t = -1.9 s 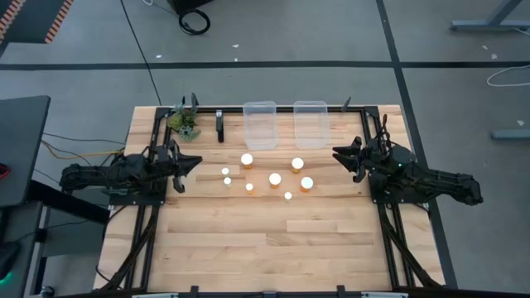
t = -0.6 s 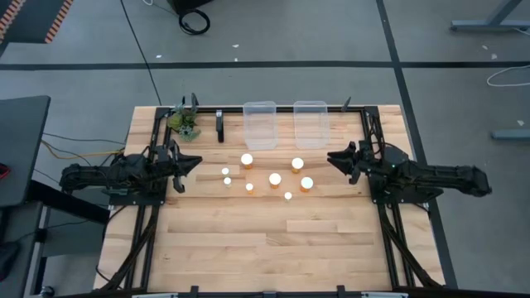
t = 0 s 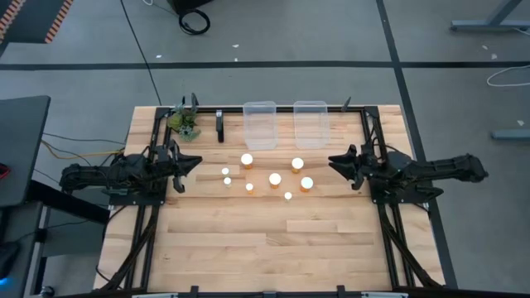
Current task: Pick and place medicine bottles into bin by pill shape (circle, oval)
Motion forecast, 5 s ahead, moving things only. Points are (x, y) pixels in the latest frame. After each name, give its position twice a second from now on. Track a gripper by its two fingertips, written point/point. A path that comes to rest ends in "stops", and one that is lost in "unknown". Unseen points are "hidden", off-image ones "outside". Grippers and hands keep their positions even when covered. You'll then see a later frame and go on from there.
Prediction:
robot's right gripper: (328, 163)/(328, 158) (326, 167)/(325, 162) (323, 168)/(322, 162) (315, 169)/(314, 161) (311, 168)/(310, 159) (314, 163)/(313, 154) (316, 161)/(315, 152) (312, 164)/(311, 155) (309, 168)/(308, 160) (299, 177)/(299, 169) (304, 192)/(302, 183)

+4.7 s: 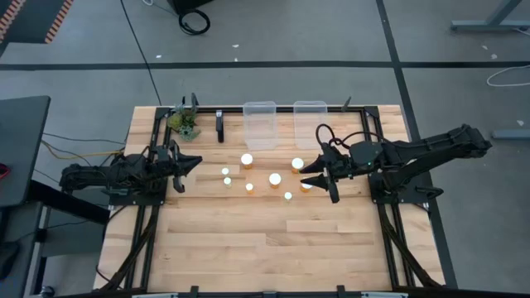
robot's right gripper: (300, 182)/(300, 173) (306, 197)/(303, 188) (306, 199)/(304, 189) (302, 195)/(302, 185) (298, 190)/(300, 181) (306, 182)/(313, 170) (307, 184)/(315, 171) (314, 189)/(323, 177) (320, 192)/(329, 181) (317, 195)/(328, 181) (314, 192)/(325, 178)

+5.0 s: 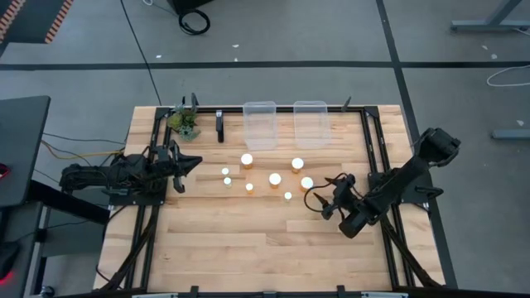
large orange medicine bottle with white cap: (306, 185) (306, 185) (306, 185) (306, 185) (306, 185) (306, 185) (306, 185) (306, 185) (306, 185) (308, 182) (310, 172)
robot's right gripper: (314, 192)/(325, 178) (309, 193)/(321, 180) (305, 192)/(317, 179) (303, 192)/(314, 180) (300, 190)/(311, 177) (299, 190)/(309, 178) (300, 188)/(308, 179) (300, 188)/(307, 179) (301, 188)/(307, 180) (300, 185)/(307, 177) (304, 175)/(310, 166)

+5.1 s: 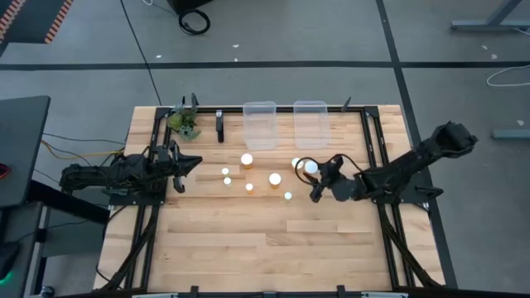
large orange medicine bottle with white cap: (311, 170) (308, 151) (306, 134) (301, 118) stops
robot's right gripper: (303, 172)/(310, 163) (302, 154)/(308, 146) (300, 136)/(307, 129) (297, 120)/(305, 113) (299, 117)/(307, 111) (296, 114)/(304, 108) (299, 117)/(306, 112) (301, 122)/(309, 117) (299, 119)/(307, 114) stops

